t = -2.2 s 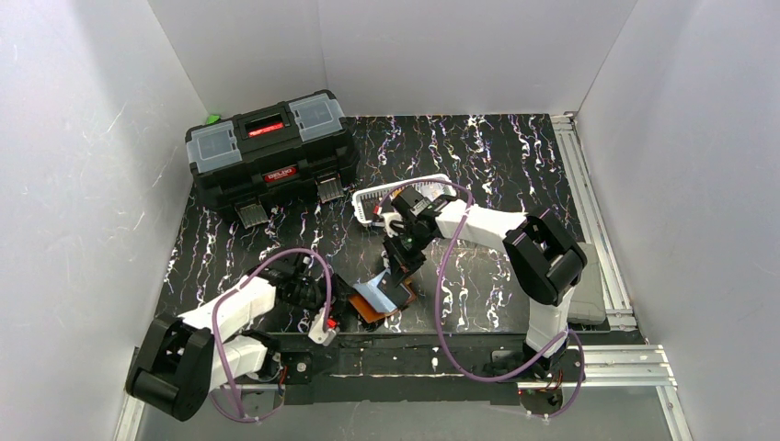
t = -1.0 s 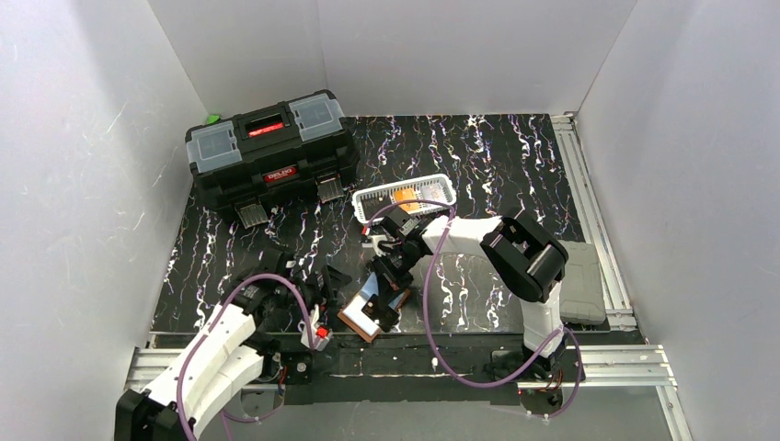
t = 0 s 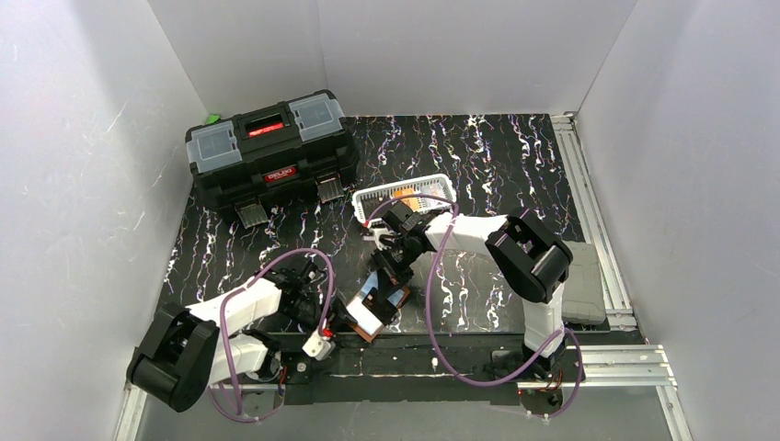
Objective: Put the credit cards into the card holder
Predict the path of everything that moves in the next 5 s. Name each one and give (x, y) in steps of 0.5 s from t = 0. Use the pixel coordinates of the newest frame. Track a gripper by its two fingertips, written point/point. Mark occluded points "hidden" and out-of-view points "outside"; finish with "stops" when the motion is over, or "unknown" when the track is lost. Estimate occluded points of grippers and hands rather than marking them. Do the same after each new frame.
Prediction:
black credit card: (380, 305) (380, 297) (379, 285) (378, 290) (380, 296) (381, 300) stops
right gripper: (384, 292)/(392, 290) (383, 285)/(391, 284) (378, 275)/(387, 274) (382, 282)/(390, 281) (386, 288)/(394, 285) (387, 291)/(396, 288) (385, 290)/(394, 287) (383, 290)/(391, 288) (379, 290)/(388, 289) stops

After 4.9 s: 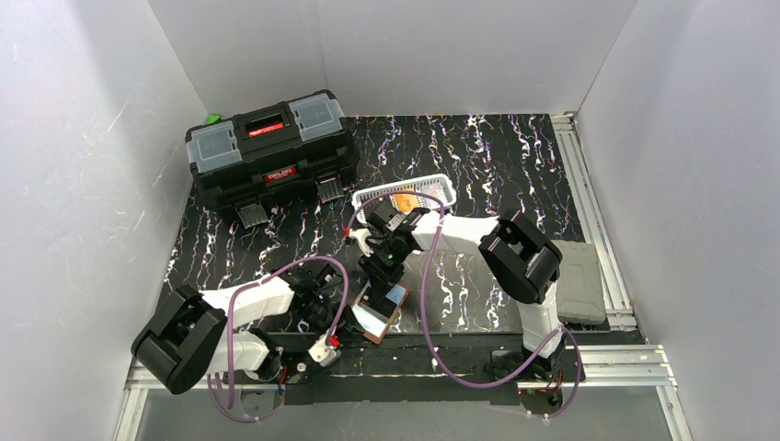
brown card holder: (379, 308) (379, 308) (381, 309) (383, 310) (390, 314) (390, 313) (389, 308) (390, 300) (411, 255) (413, 248) (413, 248)
black credit card: (379, 303) (379, 305) (378, 308) (377, 311) (381, 318) (381, 319) (381, 317) (384, 307) (399, 248) (400, 240) (400, 239)
left gripper: (361, 324)/(355, 331) (361, 324)/(355, 331) (363, 325)/(357, 333) (365, 327)/(359, 334) (368, 328)/(363, 335) (371, 327)/(365, 334) (374, 324)/(369, 333) (372, 314)/(368, 323) (360, 236)/(357, 254) (356, 238)/(351, 254) (354, 247)/(348, 260)
right gripper: (375, 290)/(386, 292) (372, 292)/(384, 296) (370, 298)/(382, 302) (370, 304)/(381, 307) (382, 312)/(393, 308) (383, 311)/(394, 307) (383, 306)/(394, 302) (389, 286)/(401, 282) (395, 256)/(412, 265) (405, 240)/(419, 249) (412, 229)/(424, 236)

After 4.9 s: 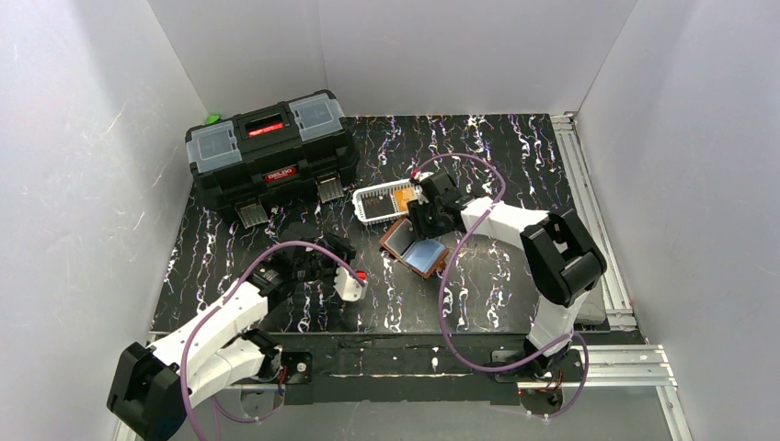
left gripper: (353, 247)/(347, 261) (354, 246)/(348, 259) (355, 244)/(349, 258) (356, 243)/(350, 256) (357, 241)/(352, 255) (358, 240)/(353, 253) (360, 238)/(354, 252) (361, 237)/(355, 250) stops

